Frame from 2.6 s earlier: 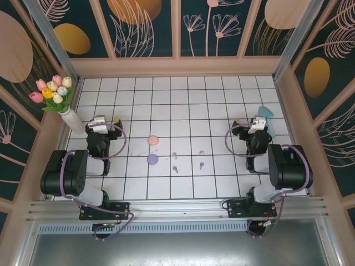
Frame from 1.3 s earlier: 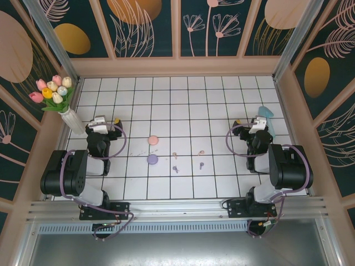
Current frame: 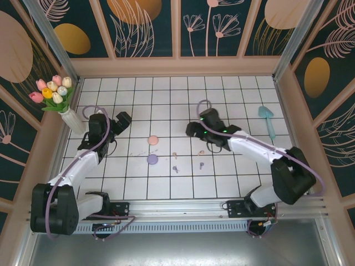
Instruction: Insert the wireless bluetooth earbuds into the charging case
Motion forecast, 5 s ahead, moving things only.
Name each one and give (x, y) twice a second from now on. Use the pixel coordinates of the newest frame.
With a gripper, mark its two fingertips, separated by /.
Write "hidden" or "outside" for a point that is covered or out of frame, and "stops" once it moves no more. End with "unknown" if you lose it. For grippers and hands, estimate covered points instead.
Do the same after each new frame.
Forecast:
purple charging case: (153, 160) (153, 160) (153, 160) (153, 160) hidden hidden hidden hidden hidden hidden (192, 119)
robot's left gripper: (114, 127)/(126, 116) (113, 130)/(125, 116) (111, 125)/(123, 112) (111, 126)/(122, 112) (110, 126)/(122, 112) (111, 126)/(122, 112) (113, 124)/(125, 111) (125, 119)/(134, 108) (149, 122)/(159, 113) (162, 122)/(171, 117) (177, 124)/(185, 121)
robot's right gripper: (190, 130)/(205, 134) (152, 147)/(169, 149) (148, 154)/(163, 155) (147, 156)/(162, 158) (146, 159)/(160, 160) (149, 159)/(158, 159) (152, 152)/(161, 153) (186, 126)/(194, 130) (192, 128)/(200, 132) (192, 120)/(199, 125) (189, 113)/(194, 120)

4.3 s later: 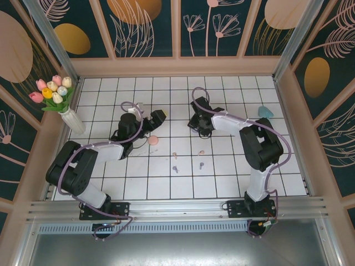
purple charging case: hidden (192, 119) hidden hidden hidden hidden hidden hidden (196, 128) (196, 126) (195, 124)
robot's left gripper: (156, 120)/(165, 113) (172, 125)/(180, 121) (181, 122)/(188, 119) (186, 120)/(192, 118) (188, 117)/(193, 115) (191, 116)/(193, 115) (190, 114)/(192, 114) (191, 121)/(193, 121) (194, 129)/(196, 130) (195, 130)/(196, 130) (194, 125)/(196, 126)
robot's right gripper: (193, 125)/(200, 130) (190, 114)/(196, 120) (188, 111)/(193, 118) (188, 111)/(193, 117) (189, 111)/(194, 117) (189, 111)/(194, 118) (188, 108)/(196, 118) (208, 105)/(217, 114) (203, 126)/(211, 129) (197, 129)/(205, 131) (202, 128)/(209, 132)

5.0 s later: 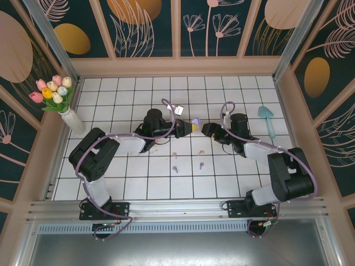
purple charging case: (195, 124) (195, 123) (195, 122) (193, 121) (192, 121) (192, 121) (193, 119) (194, 115) (194, 116) (193, 120) (192, 121)
robot's left gripper: (194, 125)/(196, 126) (194, 126)/(195, 127) (194, 124)/(195, 125) (194, 124)/(194, 125) (193, 124)/(194, 124) (192, 124)/(193, 124) (192, 123)/(193, 124) (189, 123)/(193, 125) (183, 106)/(191, 112) (185, 115)/(191, 121) (189, 118)/(192, 122)
robot's right gripper: (202, 128)/(209, 132) (204, 127)/(209, 130) (203, 123)/(206, 126) (198, 123)/(201, 125) (197, 122)/(198, 123) (197, 123)/(197, 123) (197, 122)/(197, 122) (198, 117)/(198, 117) (199, 115)/(199, 115) (198, 121)/(198, 121) (197, 121)/(197, 121)

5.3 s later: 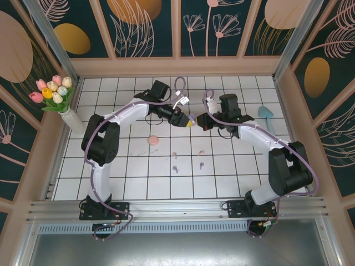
purple charging case: (191, 120) (191, 121) (190, 121) (190, 121) (188, 121) (181, 116) (168, 109) (157, 105) (152, 101) (149, 99) (148, 99)
robot's left gripper: (189, 121)/(192, 124) (189, 122)/(191, 124) (189, 122)/(190, 124) (189, 123)/(190, 124) (189, 124)/(189, 124) (180, 117)/(181, 118) (168, 109)/(170, 111) (157, 106)/(160, 108) (152, 103)/(155, 105) (150, 101)/(153, 102) (149, 100)/(152, 102)
robot's right gripper: (196, 120)/(196, 120) (195, 120)/(195, 120) (195, 121)/(195, 121) (195, 121)/(195, 121) (193, 118)/(199, 116) (199, 121)/(207, 122) (192, 145)/(202, 147) (191, 151)/(201, 153) (178, 162)/(187, 162) (171, 167)/(179, 165) (171, 170)/(178, 168)

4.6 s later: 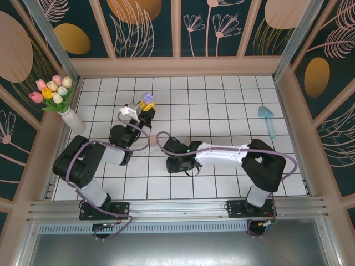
purple charging case: (149, 99) (148, 99) (148, 99) (148, 99) (149, 100) (154, 100) (165, 100) (173, 98) stops
robot's left gripper: (149, 100)/(153, 102) (149, 100)/(152, 102) (149, 100)/(152, 102) (149, 100)/(152, 102) (150, 101)/(154, 103) (155, 102)/(158, 104) (163, 101)/(166, 104) (174, 100)/(176, 103) (176, 98)/(178, 101) stops
robot's right gripper: (172, 168)/(180, 166) (170, 169)/(178, 167) (172, 170)/(178, 168) (174, 169)/(178, 168) (179, 169)/(182, 169) (189, 150)/(191, 150) (194, 102)/(197, 103) (185, 90)/(188, 90) (180, 90)/(182, 90) (176, 93)/(179, 92) (175, 94)/(178, 94)

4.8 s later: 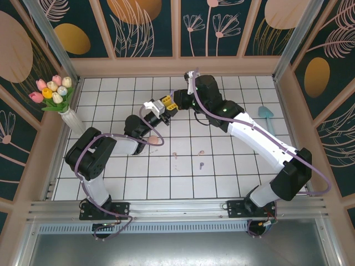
purple charging case: (175, 97) (175, 97) (175, 97) (175, 97) (176, 98) (174, 101) (168, 104) (163, 103) (161, 103) (159, 103) (155, 102)
robot's left gripper: (176, 98)/(179, 101) (176, 98)/(179, 101) (176, 98)/(179, 102) (176, 98)/(179, 102) (177, 99)/(179, 102) (175, 103)/(178, 106) (167, 106)/(170, 109) (164, 104)/(167, 107) (164, 104)/(167, 106) (162, 104)/(165, 106) (156, 104)/(159, 106)
robot's right gripper: (175, 94)/(178, 94) (176, 95)/(178, 95) (175, 95)/(177, 95) (176, 95)/(178, 94) (176, 97)/(177, 97) (184, 109)/(185, 109) (191, 133)/(192, 133) (190, 142)/(191, 142) (186, 150)/(187, 150) (182, 150)/(189, 150) (179, 145)/(189, 148)

